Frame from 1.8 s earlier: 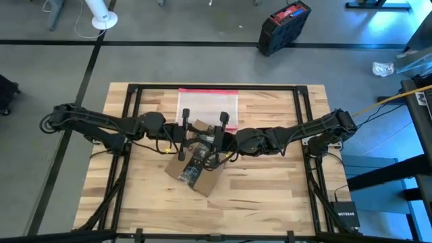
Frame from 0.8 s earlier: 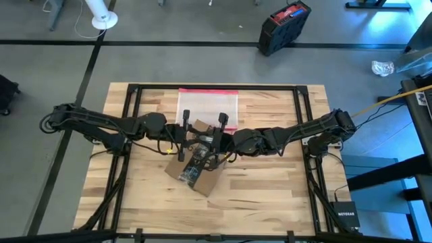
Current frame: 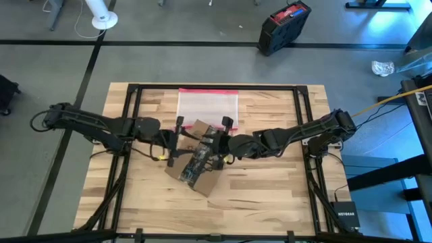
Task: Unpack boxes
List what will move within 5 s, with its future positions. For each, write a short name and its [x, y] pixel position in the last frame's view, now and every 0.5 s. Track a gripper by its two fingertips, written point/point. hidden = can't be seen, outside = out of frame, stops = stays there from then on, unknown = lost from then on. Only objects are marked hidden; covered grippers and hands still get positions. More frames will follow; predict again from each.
taped cardboard box: [200, 158] [200, 158] [200, 158] [201, 157] [209, 156] [211, 160] stops
white mesh pouch with pink trim: [207, 109] [207, 109] [207, 109] [208, 109] [211, 110] [218, 115] stops
robot's left gripper: [200, 139]/[197, 150] [180, 150]/[177, 159] [171, 168]/[168, 177] [167, 173]/[165, 181] [173, 159]/[173, 168] [180, 142]/[181, 150] [187, 128]/[188, 137] [186, 120]/[188, 129] [183, 123]/[184, 131] [184, 131]/[184, 138] [186, 140]/[185, 148]
robot's right gripper: [201, 140]/[202, 137] [211, 143]/[212, 140] [218, 137]/[219, 134] [221, 129]/[223, 126] [222, 132]/[223, 129] [218, 153]/[219, 150] [214, 158]/[215, 156] [201, 153]/[201, 149] [209, 140]/[210, 136] [243, 143]/[245, 139] [253, 142]/[254, 139]

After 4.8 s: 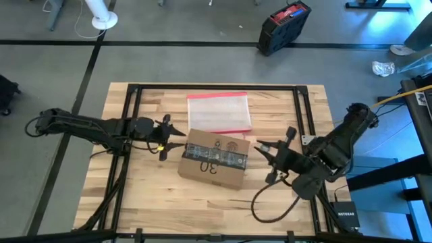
robot's left gripper: [186, 136]/[186, 144] [186, 143]/[184, 151] [185, 146]/[183, 154] [184, 145]/[181, 152] [190, 142]/[187, 149] [187, 149]/[184, 156] [188, 148]/[185, 154] [193, 146]/[190, 153] stops
robot's right gripper: [254, 146]/[256, 142] [236, 138]/[237, 135] [215, 128]/[216, 125] [186, 135]/[187, 132] [185, 136]/[186, 133] [183, 139]/[184, 137] [183, 138]/[184, 135] [183, 138]/[185, 135] [184, 136]/[185, 134] [184, 136]/[185, 133] [184, 141]/[185, 138]

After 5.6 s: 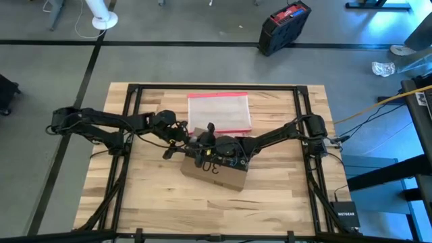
taped cardboard box: [217, 159] [217, 158] [218, 156] [225, 151] [228, 149] [221, 150] [211, 152] [206, 152] stops
robot's left gripper: [191, 146]/[188, 153] [191, 146]/[188, 153] [191, 145]/[188, 151] [191, 144]/[189, 150] [192, 139]/[190, 146] [193, 134]/[191, 142] [189, 137]/[185, 147] [187, 139]/[183, 149] stops
robot's right gripper: [186, 144]/[187, 142] [188, 142]/[189, 139] [193, 143]/[193, 140] [195, 142]/[196, 140] [200, 141]/[201, 138] [193, 137]/[194, 134] [186, 136]/[187, 133] [177, 135]/[178, 132] [178, 134]/[179, 131] [182, 135]/[183, 132] [191, 134]/[192, 131]

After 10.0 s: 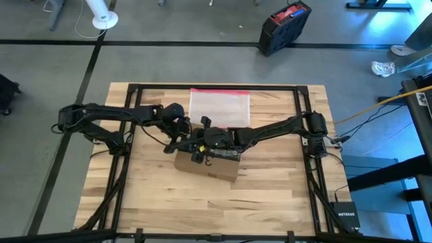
robot's right gripper: [183, 137]/[184, 134] [184, 136]/[185, 133] [182, 137]/[183, 135] [184, 140]/[185, 137] [189, 143]/[190, 140] [199, 144]/[200, 141] [210, 146]/[211, 143] [216, 149]/[216, 146] [214, 150]/[215, 147] [228, 152]/[229, 149] [234, 148]/[235, 146]

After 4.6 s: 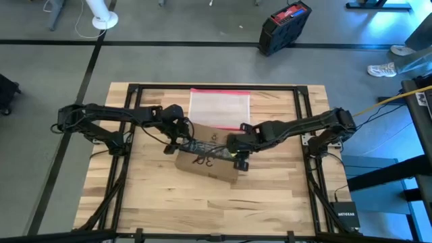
taped cardboard box: [210, 153] [208, 149] [205, 140] [199, 142] [196, 148] [197, 151] [197, 155] stops
white mesh pouch with pink trim: [219, 109] [218, 109] [218, 102] [217, 97] stops
robot's left gripper: [189, 141]/[185, 151] [187, 140]/[184, 149] [184, 130]/[183, 139] [175, 140]/[174, 147] [178, 122]/[178, 131] [171, 130]/[172, 136] [163, 148]/[163, 154] [160, 148]/[159, 156] [182, 144]/[180, 152] [196, 135]/[194, 141] [204, 136]/[201, 141]
robot's right gripper: [234, 152]/[235, 149] [231, 148]/[232, 145] [229, 146]/[230, 143] [228, 144]/[229, 141] [226, 142]/[229, 140] [222, 146]/[225, 145] [225, 132]/[228, 131] [224, 124]/[227, 123] [229, 118]/[231, 118] [217, 125]/[219, 124] [215, 126]/[217, 125]

